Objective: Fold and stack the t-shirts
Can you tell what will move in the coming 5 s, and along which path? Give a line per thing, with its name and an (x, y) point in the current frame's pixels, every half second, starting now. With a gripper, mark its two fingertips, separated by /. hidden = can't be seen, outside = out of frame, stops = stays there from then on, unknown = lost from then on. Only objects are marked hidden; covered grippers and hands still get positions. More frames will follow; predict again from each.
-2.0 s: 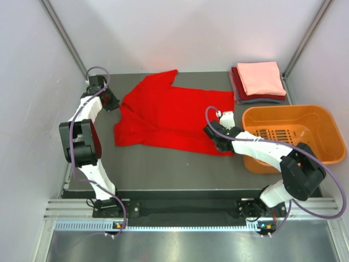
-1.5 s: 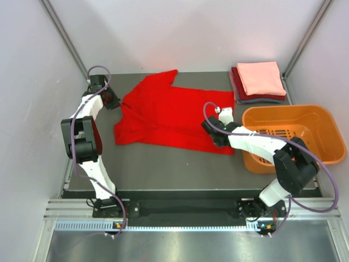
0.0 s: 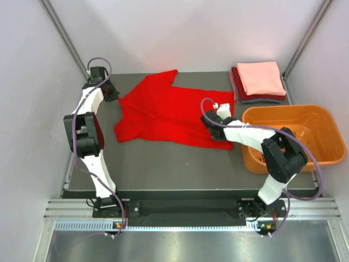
robot's left gripper: (117, 98)/(117, 98) (115, 97)/(118, 95) (116, 128)/(120, 126) (121, 141)/(125, 138) (113, 134)/(113, 134) (106, 138)/(106, 138) (103, 143)/(103, 143) (103, 142)/(103, 142) (104, 127)/(107, 126) (109, 133)/(111, 131) (105, 139)/(107, 137)
robot's right gripper: (232, 134)/(232, 134) (228, 129)/(231, 129) (213, 136)/(216, 136) (212, 142)/(216, 142) (213, 144)/(218, 143) (217, 147)/(221, 146) (214, 144)/(218, 143) (216, 147)/(221, 146) (212, 149)/(215, 144) (216, 153)/(217, 147) (219, 147)/(219, 146)

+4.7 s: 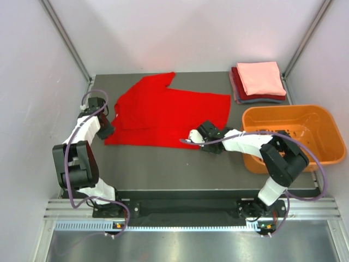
red t-shirt: (166, 116) (167, 117) (170, 120) stops
robot's left gripper: (108, 137)/(110, 135) (100, 143)/(103, 141) (100, 143)/(102, 141) (107, 128)/(110, 126) (124, 113)/(128, 111) (122, 113)/(127, 111) (125, 110)/(125, 110) (128, 106)/(128, 106) (138, 98)/(138, 98) (145, 96)/(145, 96) (133, 99)/(139, 98)
robot's right gripper: (218, 149)/(219, 144) (218, 150)/(218, 150) (220, 159)/(220, 159) (219, 160)/(220, 155) (213, 149)/(215, 143) (209, 144)/(212, 139) (208, 145)/(211, 140) (206, 144)/(209, 139) (206, 145)/(208, 140) (205, 145)/(208, 140) (202, 141)/(205, 136)

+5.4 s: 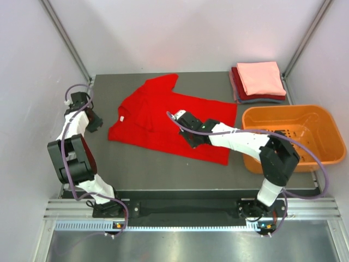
robot's left gripper: (98, 129)/(101, 127) (107, 140)/(110, 137) (107, 139)/(110, 136) (109, 136)/(109, 136) (101, 132)/(103, 130) (106, 140)/(109, 137) (109, 140)/(110, 138) (105, 135)/(105, 135) (101, 134)/(103, 132) (131, 114)/(136, 112) (134, 120)/(139, 119)
robot's right gripper: (193, 142)/(194, 141) (193, 146)/(193, 146) (195, 148)/(195, 148) (195, 148)/(195, 148) (195, 148)/(195, 148) (195, 148)/(195, 148) (195, 148)/(195, 148) (195, 148)/(195, 148) (195, 148)/(195, 148) (199, 148)/(200, 147) (202, 143)/(203, 143)

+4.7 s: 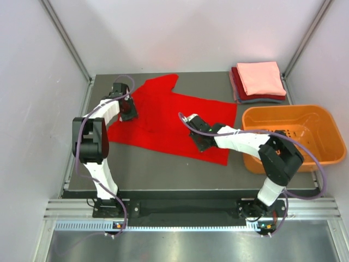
robot's left gripper: (133, 120)/(138, 118) (133, 121)/(137, 120) (134, 121)/(137, 121) (145, 118)/(145, 118) (156, 108)/(156, 108) (163, 110)/(164, 109) (143, 106)/(148, 105) (100, 131)/(105, 128) (108, 143)/(113, 138) (108, 142)/(112, 138) (107, 138)/(108, 137)

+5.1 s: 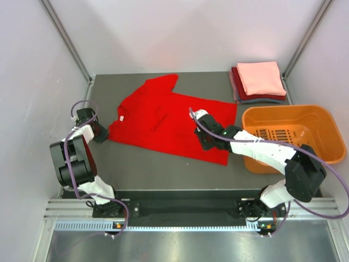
red t-shirt: (172, 121) (169, 122) (163, 125) stops
robot's left gripper: (107, 138)/(108, 136) (105, 139)/(105, 139) (95, 147)/(95, 147) (91, 111)/(96, 106) (117, 94)/(121, 91) (126, 89)/(130, 85) (131, 87)/(133, 86) (134, 85)/(134, 85) (130, 86)/(132, 85) (129, 87)/(133, 86) (135, 84)/(138, 83)
robot's right gripper: (203, 144)/(204, 143) (205, 144)/(207, 143) (206, 142)/(208, 141) (210, 119)/(214, 118) (215, 100)/(219, 99) (221, 105)/(226, 104) (222, 107)/(225, 106) (223, 106)/(223, 106) (223, 104)/(223, 104) stops

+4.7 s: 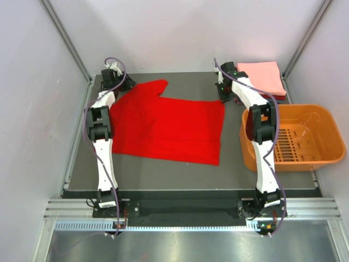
red t-shirt: (161, 126) (162, 126) (161, 127) (159, 129) (157, 133) (156, 136) stops
robot's left gripper: (133, 85)/(136, 84) (138, 85)/(138, 85) (125, 82)/(125, 82) (118, 91)/(118, 91) (114, 100)/(114, 100) (112, 111)/(112, 111) (109, 118)/(109, 118) (108, 114)/(111, 113) (153, 117)/(156, 116) (159, 132)/(161, 131) (138, 112)/(141, 111)
robot's right gripper: (222, 103)/(222, 103) (223, 103)/(223, 103) (226, 104)/(226, 104) (222, 114)/(222, 114) (225, 126)/(225, 126) (222, 135)/(222, 135) (222, 138)/(222, 138) (217, 133)/(220, 132) (208, 134)/(209, 134) (210, 139)/(211, 139) (211, 142)/(213, 141)

